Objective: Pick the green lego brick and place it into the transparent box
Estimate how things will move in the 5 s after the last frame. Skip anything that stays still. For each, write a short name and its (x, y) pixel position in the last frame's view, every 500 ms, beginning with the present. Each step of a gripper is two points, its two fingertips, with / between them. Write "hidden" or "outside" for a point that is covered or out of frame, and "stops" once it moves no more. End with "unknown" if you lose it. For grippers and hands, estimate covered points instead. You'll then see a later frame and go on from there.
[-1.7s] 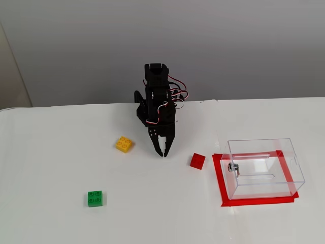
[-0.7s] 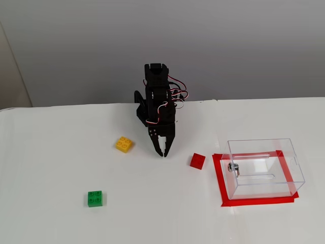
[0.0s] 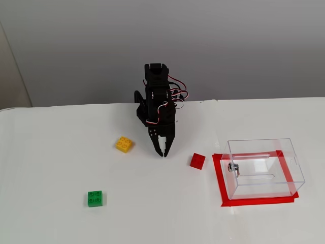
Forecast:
black robot gripper: (162, 156)/(165, 157) (153, 158)/(155, 158) (143, 159)/(145, 160) (130, 161)/(133, 163) (118, 166)/(121, 168) (108, 172)/(111, 174) (91, 182)/(104, 181) (77, 189)/(104, 187) (76, 189)/(108, 187) (75, 188)/(113, 188) (75, 193)/(113, 192)

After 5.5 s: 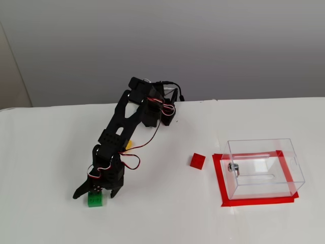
green lego brick: (95, 199) (95, 199) (103, 198) (93, 192) (95, 182) (128, 167) (179, 146) (216, 130) (242, 133) (261, 147) (259, 162)
black robot gripper: (74, 198)/(112, 198) (79, 200)/(111, 199) (94, 200)/(110, 198) (83, 193)/(101, 194) (84, 184)/(103, 187) (117, 170)/(137, 171) (168, 153)/(187, 147) (209, 139)/(221, 128) (238, 143)/(245, 131) (257, 156)/(262, 144) (264, 161)/(269, 147)

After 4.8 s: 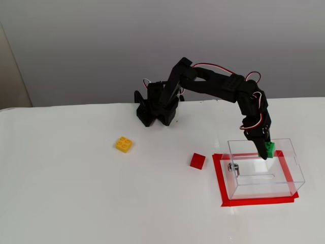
green lego brick: (268, 150) (244, 181) (236, 183) stops
black robot gripper: (265, 159)/(269, 147) (263, 165)/(269, 147) (260, 159)/(264, 149) (240, 142)/(243, 141) (200, 133)/(204, 132) (184, 138)/(187, 138) (167, 142)/(170, 143) (163, 146)/(166, 147) (162, 150)/(165, 150) (161, 153)/(164, 154) (161, 154)/(164, 155)

